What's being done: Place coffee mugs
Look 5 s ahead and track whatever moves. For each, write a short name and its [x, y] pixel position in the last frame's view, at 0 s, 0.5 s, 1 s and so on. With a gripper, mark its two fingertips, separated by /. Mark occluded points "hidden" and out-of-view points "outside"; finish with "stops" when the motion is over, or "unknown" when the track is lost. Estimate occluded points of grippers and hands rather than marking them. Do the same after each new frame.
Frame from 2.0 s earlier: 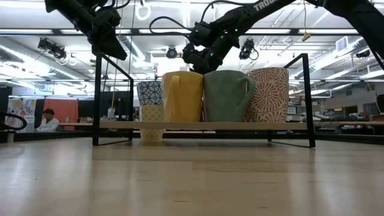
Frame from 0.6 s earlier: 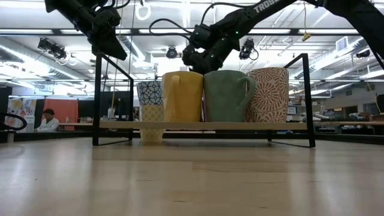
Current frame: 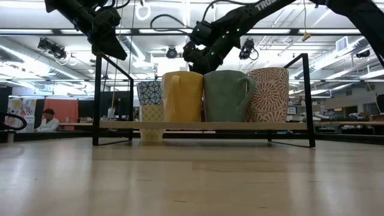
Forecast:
robot's left gripper: [125, 59]/[126, 56] [134, 49]/[135, 47] [147, 40]/[149, 39] [145, 66]/[148, 66] [138, 76]/[141, 75] [145, 68]/[148, 66] [150, 77]/[152, 76] [147, 82]/[149, 80] [146, 87]/[148, 86] stops
robot's right gripper: [185, 91]/[187, 94] [197, 62]/[200, 63] [219, 52]/[222, 54] [221, 67]/[224, 69] stops

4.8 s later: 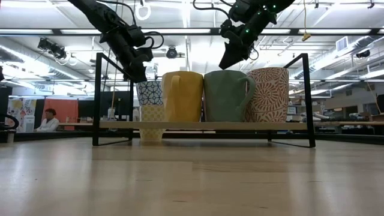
blue and white patterned mug: [152, 100] [154, 88] [155, 59] [150, 72] [144, 84] [139, 94] stops
robot's left gripper: [149, 89]/[149, 89] [152, 78]/[152, 78] [155, 57]/[155, 57] [145, 59]/[145, 59] [141, 74]/[141, 73] [143, 84]/[143, 84] [143, 85]/[143, 84] [142, 85]/[143, 83] [152, 69]/[153, 65] [162, 55]/[163, 54] [155, 81]/[157, 79]

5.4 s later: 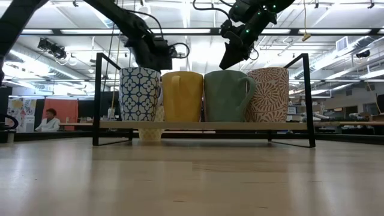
pale yellow patterned mug: [151, 124] [151, 124] [152, 124] [154, 116] [155, 104] [157, 92] [155, 90] [153, 97] [151, 102] stops
robot's left gripper: [161, 99]/[161, 98] [161, 110]/[159, 110] [161, 110]/[159, 110] [157, 110]/[157, 110] [155, 97]/[155, 97] [157, 78]/[157, 78] [155, 77]/[155, 77] [147, 90]/[147, 90] [148, 90]/[148, 90] [148, 91]/[148, 89] [154, 82]/[155, 79]

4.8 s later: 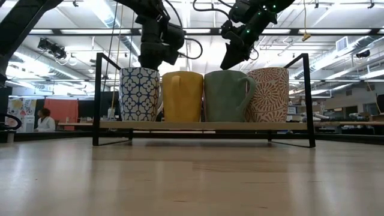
robot's left gripper: [148, 90]/[148, 88] [161, 55]/[162, 50] [141, 1]/outside [111, 30]/[110, 25] [109, 52]/[109, 48] [110, 61]/[111, 56] [110, 62]/[110, 57] [103, 70]/[107, 69] [99, 77]/[104, 76] stops
robot's right gripper: [221, 67]/[223, 69] [223, 65]/[225, 67] [241, 53]/[241, 56] [266, 37]/[266, 41] [275, 27]/[274, 32] [286, 21]/[285, 27] [293, 12]/[290, 20] [294, 15]/[291, 22] [290, 39]/[286, 47] [295, 44]/[291, 52] [298, 42]/[292, 51]

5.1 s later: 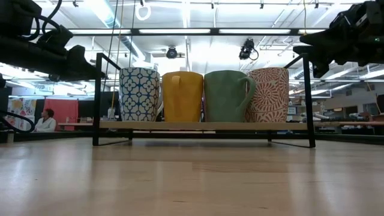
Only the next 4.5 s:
robot's left gripper: [99, 77]/[104, 75] [109, 71]/[108, 66] [106, 59]/[99, 54] [101, 41]/[95, 36] [101, 50]/[95, 44] [101, 51]/[95, 45] [101, 51]/[95, 45] [101, 51]/[95, 45] [98, 51]/[90, 45] [99, 52]/[91, 46]
robot's right gripper: [298, 41]/[292, 50] [293, 48]/[291, 55] stops

